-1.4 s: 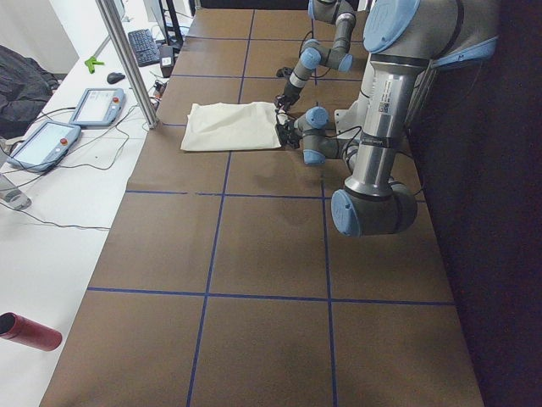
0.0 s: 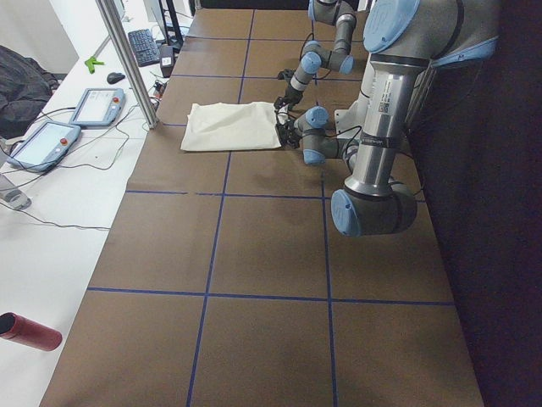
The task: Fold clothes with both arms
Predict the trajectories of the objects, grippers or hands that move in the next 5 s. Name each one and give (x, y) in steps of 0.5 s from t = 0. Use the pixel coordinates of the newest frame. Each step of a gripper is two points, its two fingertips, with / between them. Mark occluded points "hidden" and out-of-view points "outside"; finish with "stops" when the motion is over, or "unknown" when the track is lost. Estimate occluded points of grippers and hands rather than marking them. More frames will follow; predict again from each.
cream cloth garment: (231, 127) (232, 127) (232, 127) (239, 126) (254, 124) (267, 123) (264, 123) (261, 124) (258, 125) stops
robot's left gripper: (285, 138)/(284, 138) (285, 138)/(284, 138) (285, 138)/(284, 137) (289, 125)/(289, 125) (304, 98)/(304, 97) (303, 97)/(303, 97) (279, 102)/(279, 101) (254, 107)/(254, 107) (240, 117)/(240, 117) (237, 124)/(237, 123) (237, 125)/(237, 123)
robot's right gripper: (276, 112)/(288, 109) (278, 113)/(284, 112) (279, 112)/(280, 112) (282, 97)/(282, 97) (299, 76)/(300, 76) (298, 77)/(298, 77) (275, 84)/(276, 84) (256, 93)/(257, 92) (245, 100)/(245, 100) (243, 103)/(243, 103) (241, 104)/(244, 103)

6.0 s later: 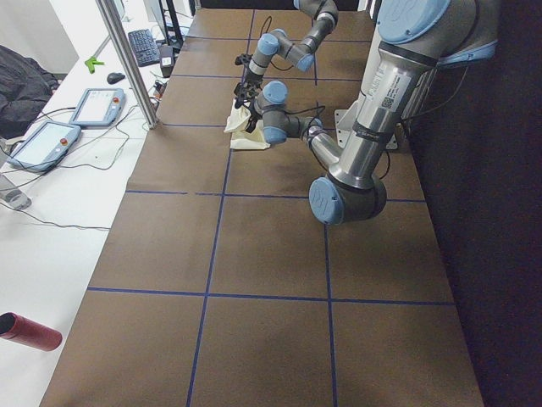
robot's left gripper: (248, 128)/(255, 110) (249, 125)/(262, 111) (251, 125)/(266, 113) (250, 127)/(264, 116) (253, 127)/(263, 120) (257, 128)/(265, 123) (264, 130)/(264, 130) (269, 131)/(269, 131) (274, 135)/(274, 135) (275, 136)/(275, 136) (275, 141)/(275, 140)

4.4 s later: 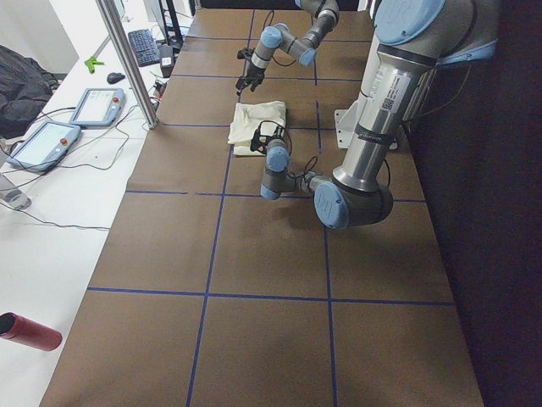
robot's left gripper: (275, 136)/(275, 136) (275, 140)/(275, 139) (275, 143)/(275, 143) (273, 145)/(273, 145) (274, 146)/(274, 145) (276, 151)/(277, 141) (271, 155)/(272, 134) (270, 138)/(271, 117) (278, 141)/(278, 121) (278, 149)/(279, 130) (277, 148)/(278, 128)

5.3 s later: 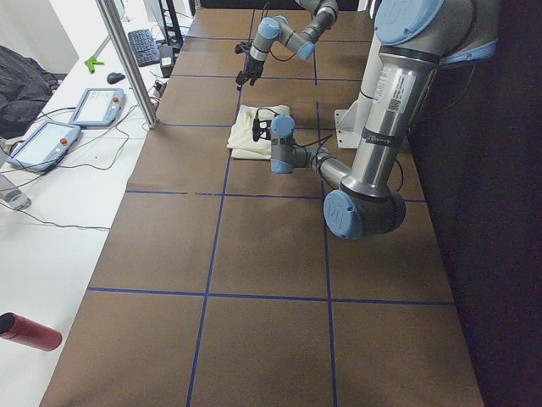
robot's left gripper: (273, 142)/(274, 122) (267, 129)/(270, 109) (230, 143)/(242, 127) (194, 200)/(214, 183) (198, 278)/(215, 250) (227, 300)/(237, 268) (229, 300)/(237, 268) (229, 301)/(237, 269) (233, 304)/(240, 272) stops
robot's right gripper: (239, 87)/(250, 81) (242, 60)/(249, 50) (241, 15)/(242, 5) outside outside outside outside outside outside outside (273, 0)/outside

